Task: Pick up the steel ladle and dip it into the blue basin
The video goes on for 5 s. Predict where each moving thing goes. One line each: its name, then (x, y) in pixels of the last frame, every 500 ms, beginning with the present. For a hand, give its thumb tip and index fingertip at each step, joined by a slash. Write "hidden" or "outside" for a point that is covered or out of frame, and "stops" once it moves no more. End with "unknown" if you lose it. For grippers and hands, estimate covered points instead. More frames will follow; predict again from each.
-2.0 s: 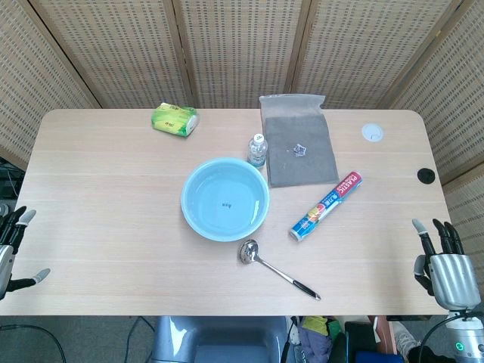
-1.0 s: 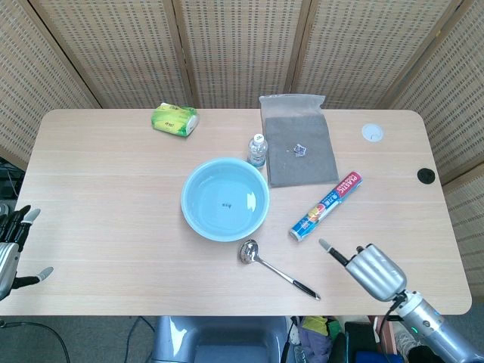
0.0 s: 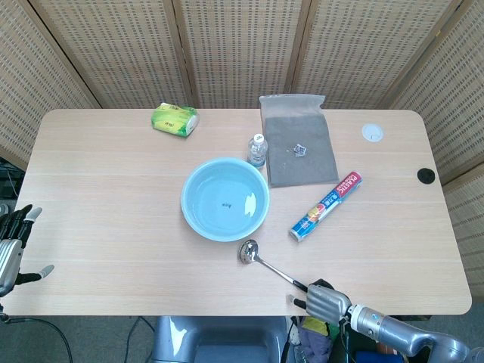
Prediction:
steel ladle with black handle: (278, 270) (279, 269) (283, 262) (284, 257) stops
right robot hand: (312, 286)/(290, 298) (323, 286)/(304, 295) (333, 273)/(317, 281) (336, 262)/(318, 268) (328, 261)/(314, 248) (324, 259)/(313, 235) (313, 262)/(304, 242) (310, 265)/(301, 244) (312, 265)/(304, 246) (309, 266)/(299, 249) (306, 265)/(296, 248)

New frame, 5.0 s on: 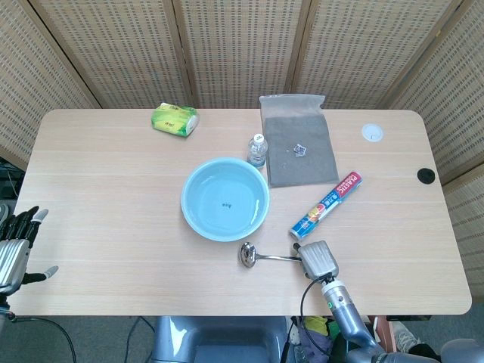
steel ladle with black handle: (284, 257) (284, 258) (285, 265) (295, 260) (324, 262) (333, 227) (304, 188) (265, 188) (262, 182) (261, 178) (253, 187)
left robot hand: (57, 267)/(48, 210) (57, 266)/(47, 210) (57, 266)/(47, 209) (57, 267)/(48, 210) (58, 268)/(49, 210) (59, 266)/(49, 209) (57, 265)/(47, 207) (54, 262)/(43, 205) (54, 261)/(42, 204) stops
right robot hand: (306, 265)/(296, 248) (306, 264)/(297, 249) (306, 263)/(298, 250) (315, 257)/(310, 244) (343, 253)/(337, 243) (353, 218)/(349, 206) (323, 181)/(317, 166) (275, 183)/(271, 169) (267, 179)/(263, 164) (263, 178)/(259, 163) (254, 187)/(248, 175)

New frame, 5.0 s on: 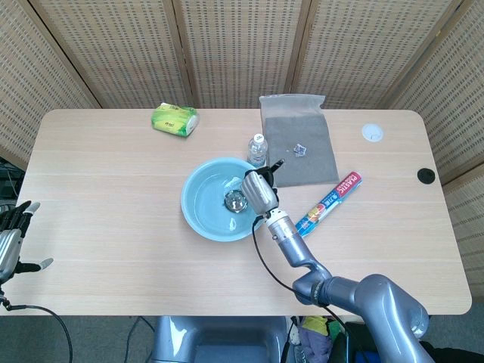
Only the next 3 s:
steel ladle with black handle: (253, 187) (248, 202) (255, 209) (264, 200) (265, 193) (265, 187) (265, 181)
right robot hand: (254, 187)/(248, 175) (250, 200)/(244, 187) (262, 206)/(257, 194) (271, 198)/(267, 184) (275, 189)/(270, 175) (275, 183)/(270, 169) (273, 178)/(269, 164)

